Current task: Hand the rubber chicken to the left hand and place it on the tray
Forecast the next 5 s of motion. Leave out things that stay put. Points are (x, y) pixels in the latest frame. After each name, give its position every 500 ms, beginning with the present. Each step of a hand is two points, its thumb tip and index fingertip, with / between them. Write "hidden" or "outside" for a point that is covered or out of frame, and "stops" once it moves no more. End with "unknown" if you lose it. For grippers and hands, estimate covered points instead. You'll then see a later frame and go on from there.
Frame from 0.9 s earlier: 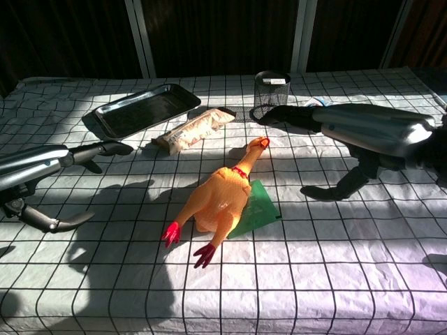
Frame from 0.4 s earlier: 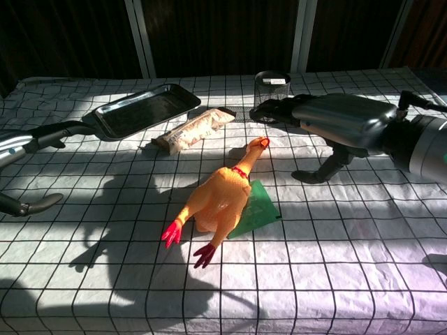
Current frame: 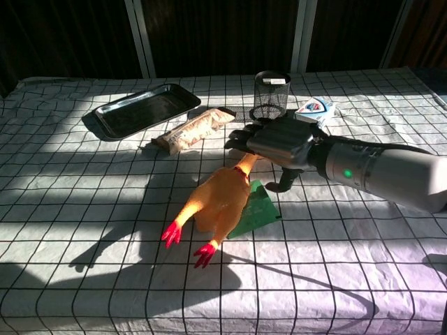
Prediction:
orange rubber chicken: (220, 199) (219, 199) (223, 198) (226, 187) (218, 149) (183, 142) (158, 142) (144, 147) (144, 145) (148, 142) (156, 137)
left robot hand: outside outside outside outside outside (50, 181)/(75, 78) (97, 179)/(114, 87) (146, 171)/(150, 93) (157, 157)/(154, 100) (163, 150)/(156, 108) (165, 156)/(169, 92)
right robot hand: (266, 186)/(226, 146) (261, 187)/(238, 161) (267, 180)/(255, 164) (275, 168)/(267, 153) (269, 142)/(266, 121) (236, 135)/(236, 115) (214, 134)/(213, 114) (202, 134)/(200, 114) (203, 130)/(202, 110) (208, 126)/(207, 107) (215, 125)/(214, 105)

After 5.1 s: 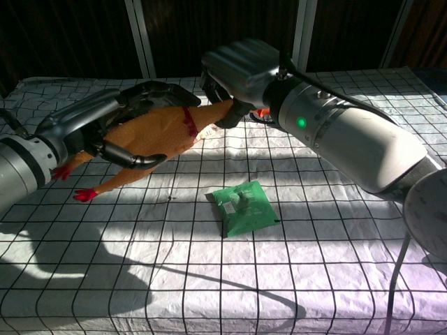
orange rubber chicken: (157, 136) (155, 128) (168, 131) (180, 127) (167, 127) (148, 133) (144, 112) (137, 84) (134, 79) (145, 99) (147, 103)
left robot hand: (166, 158)/(172, 87) (159, 131)/(154, 93) (149, 133)/(148, 81) (132, 127)/(137, 57) (141, 134)/(148, 70) (167, 132)/(167, 86) (156, 111)/(149, 80) (142, 84)/(130, 57) (138, 77)/(127, 46) (145, 93)/(143, 52) (149, 74)/(147, 29)
right robot hand: (217, 124)/(215, 104) (215, 118)/(216, 98) (228, 121)/(228, 102) (238, 121)/(239, 102) (226, 121)/(229, 102) (210, 119)/(210, 99) (234, 104)/(225, 67) (338, 83)/(329, 4) (404, 79)/(415, 7) outside outside

